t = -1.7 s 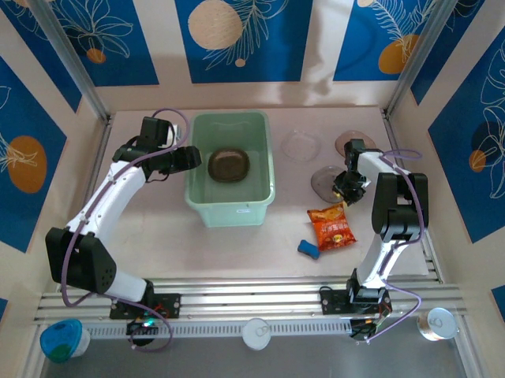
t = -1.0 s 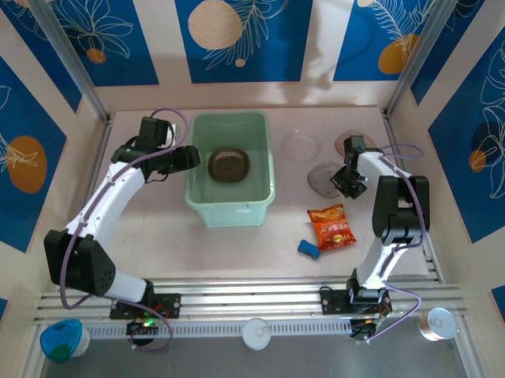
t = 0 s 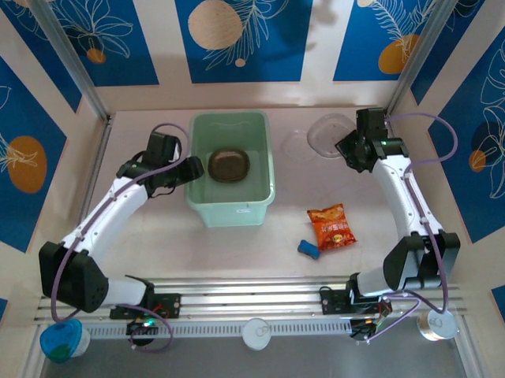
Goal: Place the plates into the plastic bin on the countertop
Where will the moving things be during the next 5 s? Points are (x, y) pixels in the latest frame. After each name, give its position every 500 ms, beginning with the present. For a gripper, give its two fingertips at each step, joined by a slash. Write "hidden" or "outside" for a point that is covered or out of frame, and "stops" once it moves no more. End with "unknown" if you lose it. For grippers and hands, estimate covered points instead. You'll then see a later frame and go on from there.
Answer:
gray translucent plate: (332, 135) (296, 121) (265, 124) (243, 140) (240, 157) (238, 162) stops
green plastic bin: (231, 167) (241, 166) (246, 165) stops
robot's left gripper: (184, 175)/(200, 169) (201, 179)/(216, 173) (211, 178)/(226, 173) (181, 157)/(199, 153) (170, 157)/(187, 152) (170, 159)/(187, 154) (171, 160)/(188, 155) (177, 163)/(193, 157) (190, 167)/(207, 161) (195, 168)/(212, 163) (191, 167)/(208, 162)
robot's right gripper: (347, 152)/(347, 152) (318, 132)/(319, 133) (271, 136)/(272, 137) (257, 150)/(257, 151) (251, 161)/(251, 162) (247, 171)/(247, 171) (240, 164)/(247, 179) (239, 139)/(255, 159) (261, 128)/(283, 143) (329, 132)/(347, 148) (340, 151)/(350, 162)

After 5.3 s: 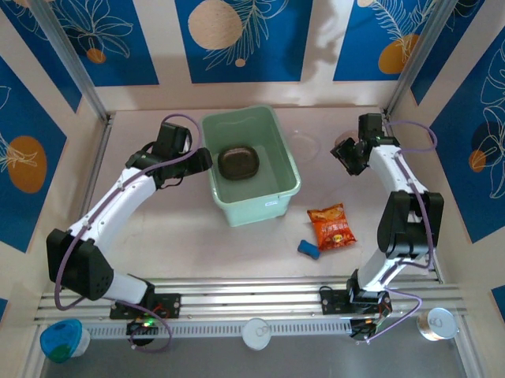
clear plate: (301, 146) (301, 146) (301, 146) (302, 146) (303, 146) (305, 143) (311, 130) (317, 121) (307, 122) (273, 137) (260, 143)
robot's right gripper: (335, 155)/(344, 165) (318, 143)/(326, 151) (313, 150)/(321, 155) (315, 153)/(320, 157) (315, 154)/(316, 154) (318, 150)/(319, 150) (327, 134)/(327, 135) (336, 132)/(337, 132) (325, 134)/(325, 134) (295, 150)/(295, 151) (275, 161)/(276, 162)

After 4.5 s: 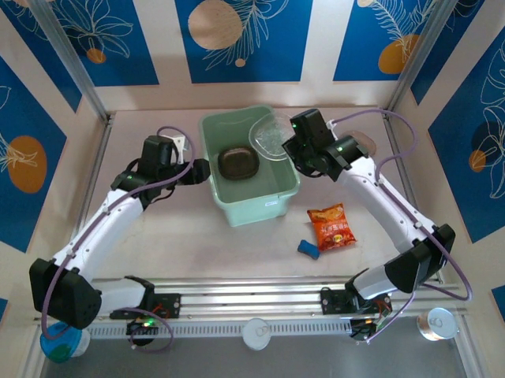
clear plate: (273, 137) (260, 143) (248, 149) (238, 156) (237, 160) stops
robot's left gripper: (188, 169)/(207, 167) (185, 170)/(203, 167) (178, 170)/(196, 166) (173, 165)/(192, 161) (169, 164)/(188, 160) (169, 164)/(188, 161) (169, 165)/(188, 161) (174, 168)/(192, 164) (184, 168)/(203, 163) (187, 157)/(206, 153) (190, 157)/(209, 153)
robot's right gripper: (294, 150)/(295, 151) (275, 161)/(276, 162) (261, 157)/(261, 158) (248, 160)/(249, 161) (246, 169)/(246, 169) (242, 161)/(248, 172) (236, 141)/(249, 160) (255, 128)/(275, 144) (317, 135)/(333, 149) (339, 152)/(352, 164) (356, 154)/(367, 165)

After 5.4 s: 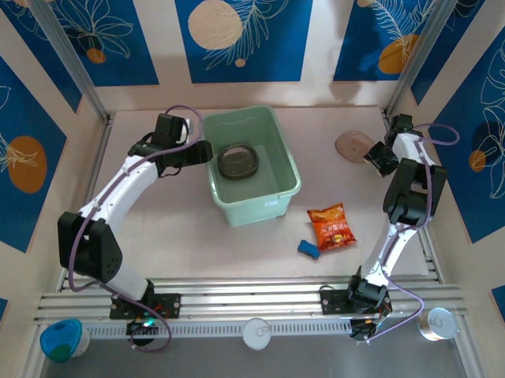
brown translucent plate: (355, 146) (355, 146) (353, 146) (341, 155) (332, 160) (331, 159) (330, 158) (328, 158) (328, 142) (317, 128) (298, 127)
robot's right gripper: (368, 162)/(377, 171) (365, 154)/(372, 161) (364, 157)/(366, 160) (345, 171)/(350, 175) (349, 166)/(355, 173) (345, 164)/(349, 168) (343, 168)/(347, 172) (344, 168)/(344, 169) (345, 152)/(345, 153) (343, 139)/(344, 140) (298, 144)/(298, 145)

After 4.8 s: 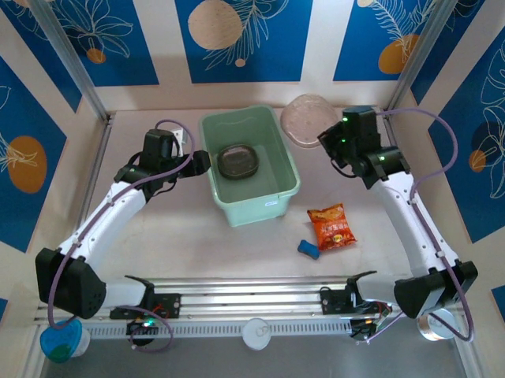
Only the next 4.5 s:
brown translucent plate: (309, 120) (281, 136) (253, 151) (237, 161) stops
robot's left gripper: (189, 163)/(208, 160) (188, 163)/(207, 159) (179, 162)/(198, 158) (179, 168)/(198, 164) (177, 169)/(195, 166) (176, 169)/(195, 165) (160, 170)/(181, 167) (144, 189)/(172, 188) (151, 183)/(178, 185) (150, 181)/(178, 182)
robot's right gripper: (326, 138)/(327, 138) (275, 151)/(275, 152) (255, 161)/(255, 161) (247, 166)/(247, 166) (244, 165)/(247, 171) (232, 146)/(249, 165) (274, 129)/(305, 141) (343, 183)/(371, 194) (324, 176)/(351, 179) (320, 176)/(346, 176)

